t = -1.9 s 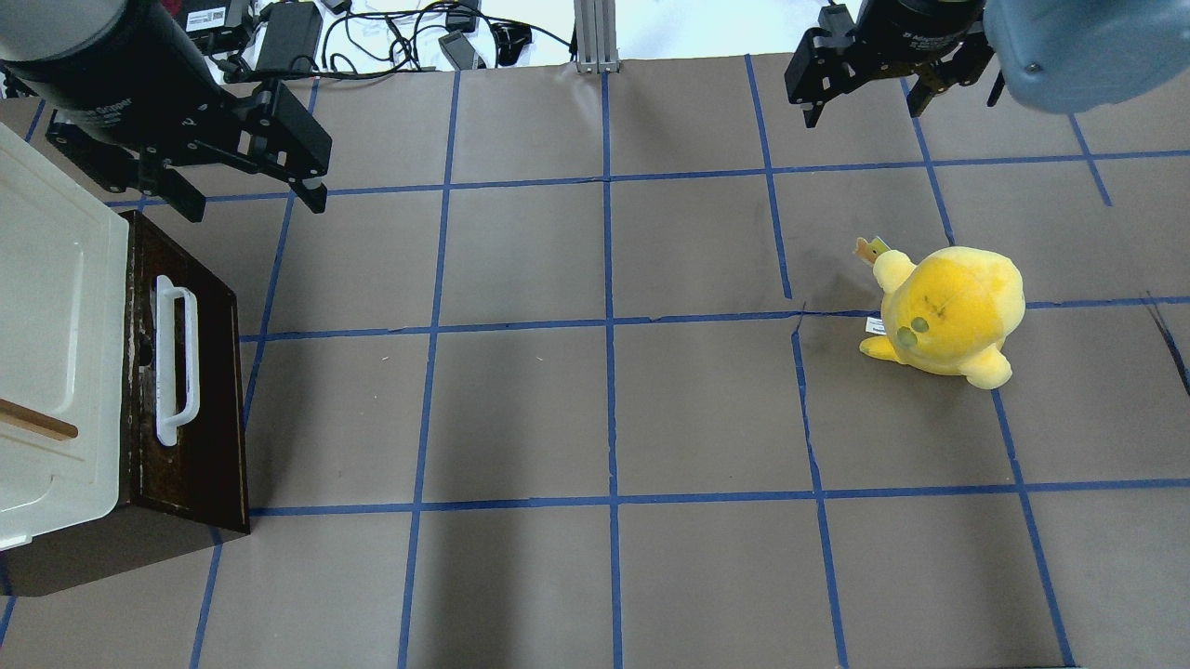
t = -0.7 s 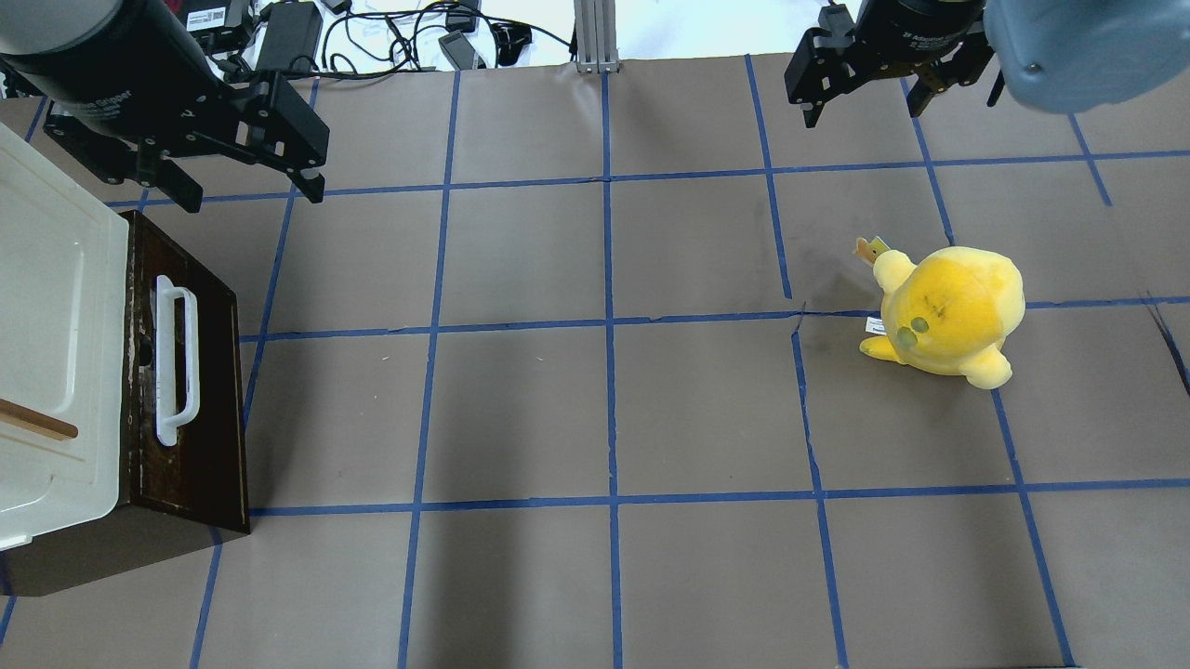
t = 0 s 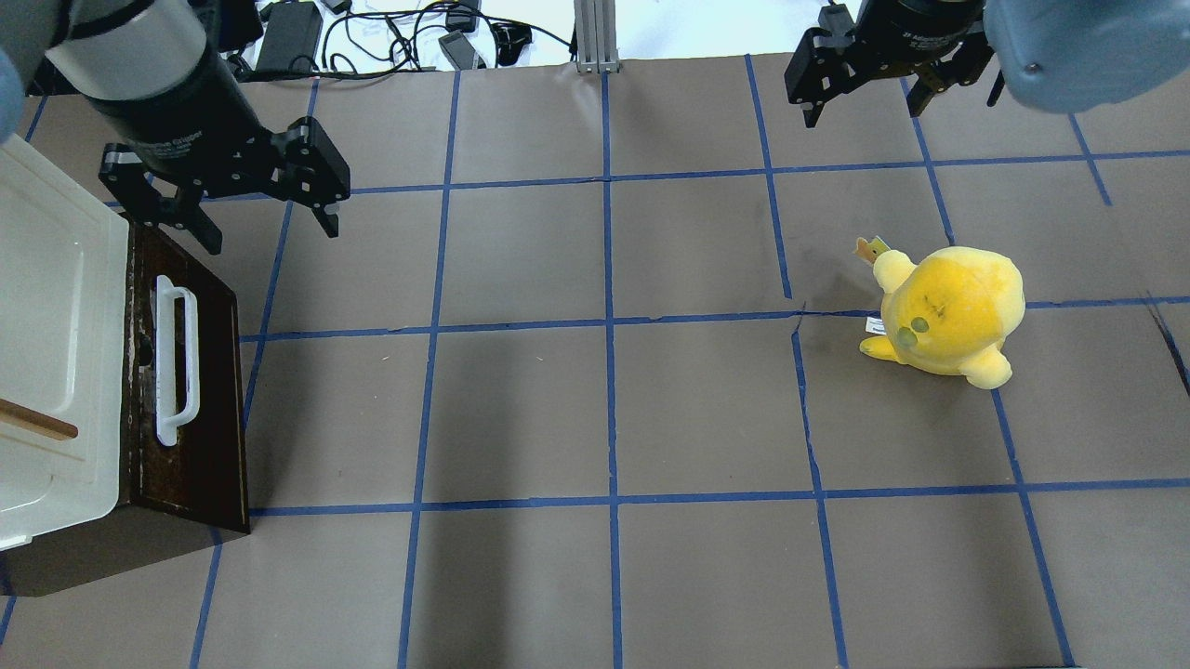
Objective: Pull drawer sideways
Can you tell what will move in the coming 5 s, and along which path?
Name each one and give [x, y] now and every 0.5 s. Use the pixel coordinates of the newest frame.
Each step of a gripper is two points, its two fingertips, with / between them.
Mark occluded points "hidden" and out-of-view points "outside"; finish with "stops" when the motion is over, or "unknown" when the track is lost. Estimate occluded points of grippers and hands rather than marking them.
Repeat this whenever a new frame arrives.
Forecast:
robot's left gripper: [227, 249]/[333, 233] [273, 341]/[369, 328] [254, 361]/[340, 379] [216, 342]/[282, 387] [185, 334]/[237, 389] [164, 325]/[212, 375] [158, 330]/[199, 373] [166, 342]/[187, 363] [170, 343]/[186, 358] [177, 333]/[193, 349] [190, 328]/[205, 344]

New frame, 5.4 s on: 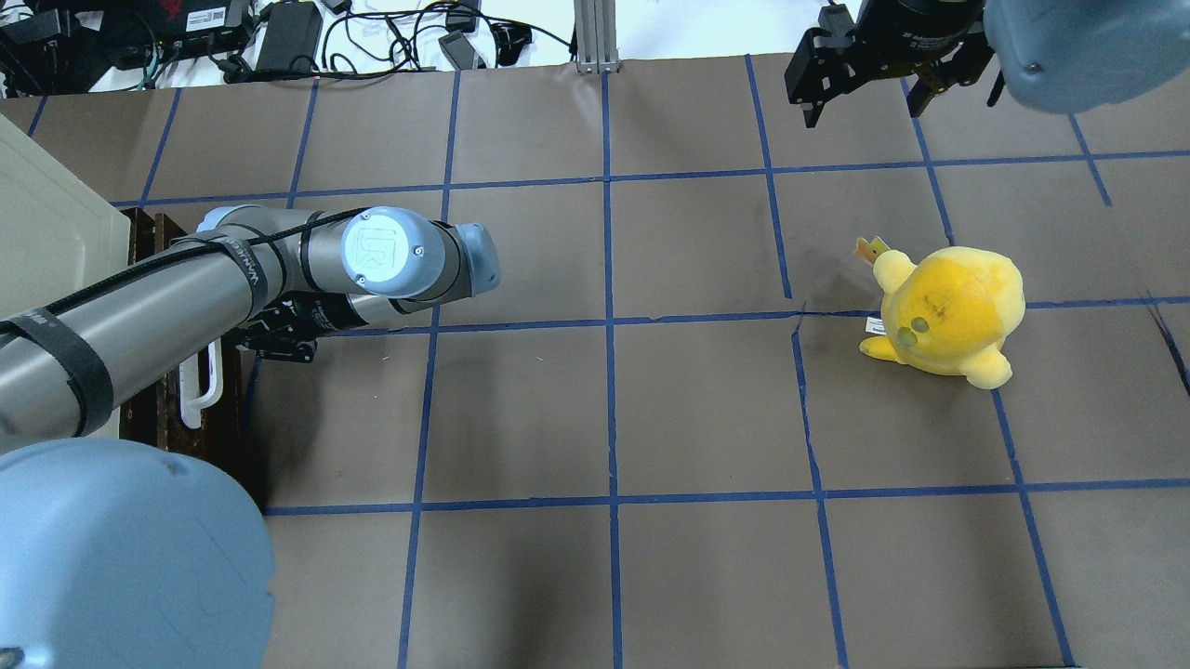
dark wooden drawer with white handle: [158, 355] [168, 355] [177, 355] [189, 355] [200, 357] stops
robot's left gripper: [195, 328]/[210, 343] [207, 325]/[222, 341] [220, 322]/[234, 338] [236, 319]/[249, 335] [253, 319]/[266, 336] [263, 318]/[275, 334] [264, 319]/[274, 332] [252, 285]/[275, 312] [229, 241]/[268, 269] [249, 254]/[301, 262] [270, 233]/[366, 228]

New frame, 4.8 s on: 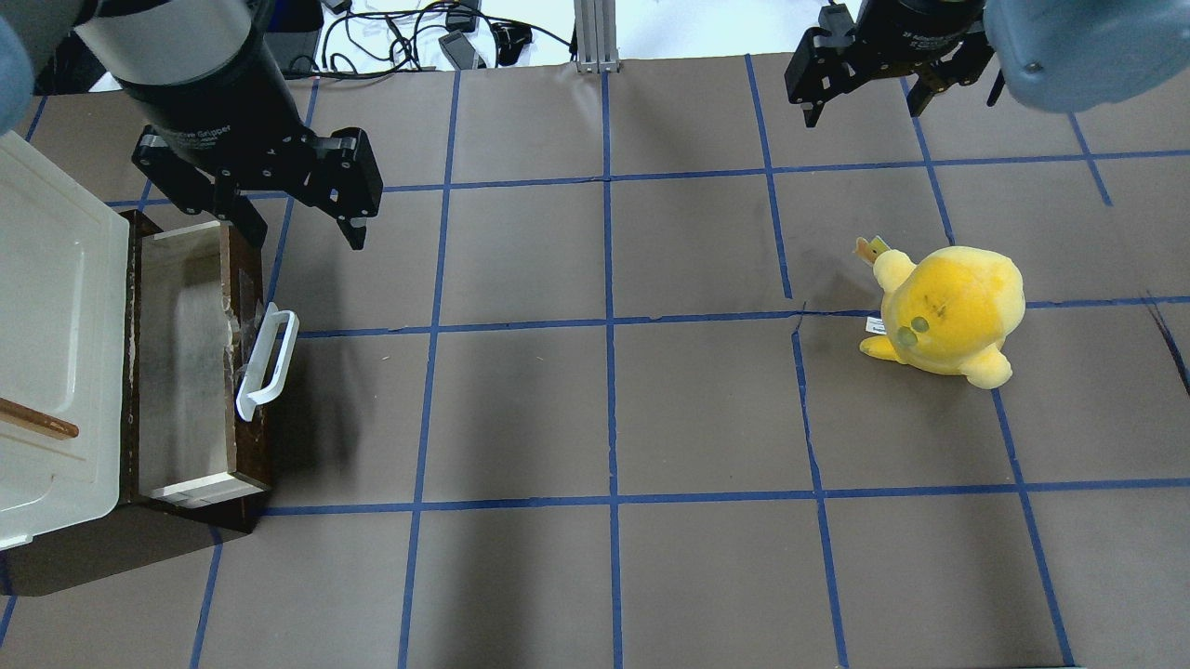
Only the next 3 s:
robot's left gripper: [270, 241]/[352, 241] [264, 198]/[363, 190] [264, 181]/[360, 173] stops

